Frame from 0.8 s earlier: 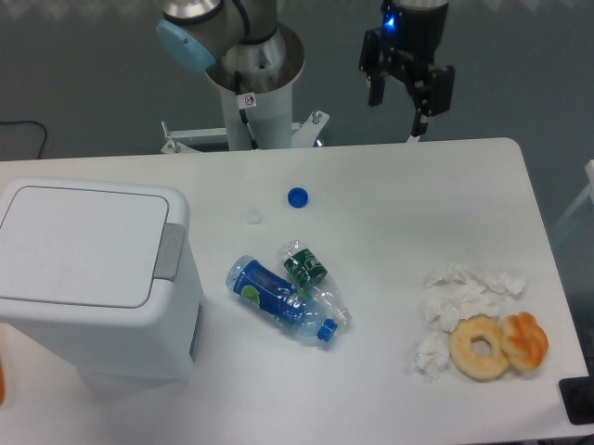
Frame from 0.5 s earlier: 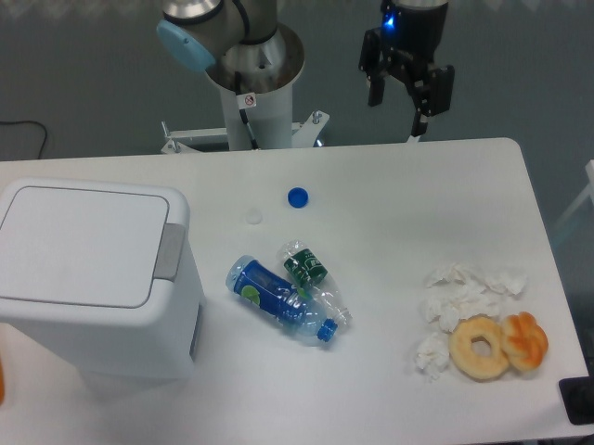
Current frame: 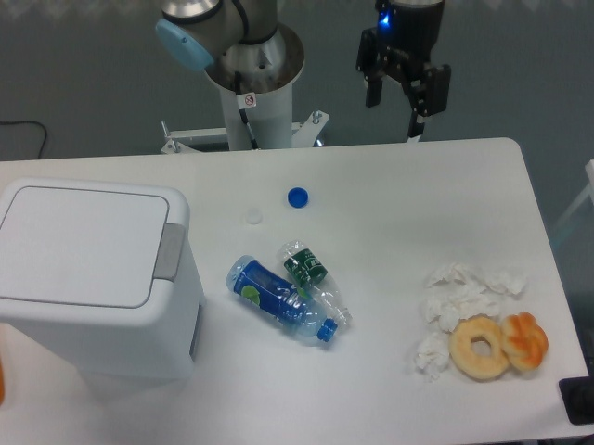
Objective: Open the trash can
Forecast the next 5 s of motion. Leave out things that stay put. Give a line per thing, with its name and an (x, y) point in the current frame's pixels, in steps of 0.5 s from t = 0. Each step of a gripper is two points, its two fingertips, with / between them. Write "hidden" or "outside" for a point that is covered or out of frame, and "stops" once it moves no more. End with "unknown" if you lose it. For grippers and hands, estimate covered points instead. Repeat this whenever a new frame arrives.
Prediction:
gripper: (415, 133)/(375, 105) (413, 132)/(370, 105) (400, 135)/(351, 111) (381, 166)/(321, 149) (367, 180)/(296, 166) (358, 193)/(285, 178) (311, 225)/(238, 203) (292, 247)/(221, 223) (277, 261)/(207, 236) (259, 272)/(192, 245) (251, 275)/(184, 248)

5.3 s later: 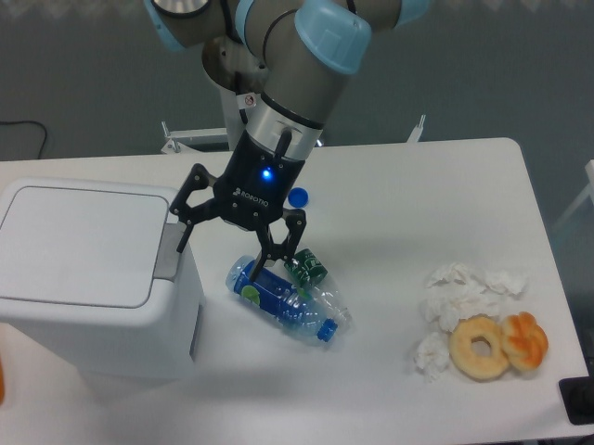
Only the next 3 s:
white trash can lid: (82, 246) (82, 246) (82, 246) (82, 246) (62, 233) (18, 212) (9, 218)

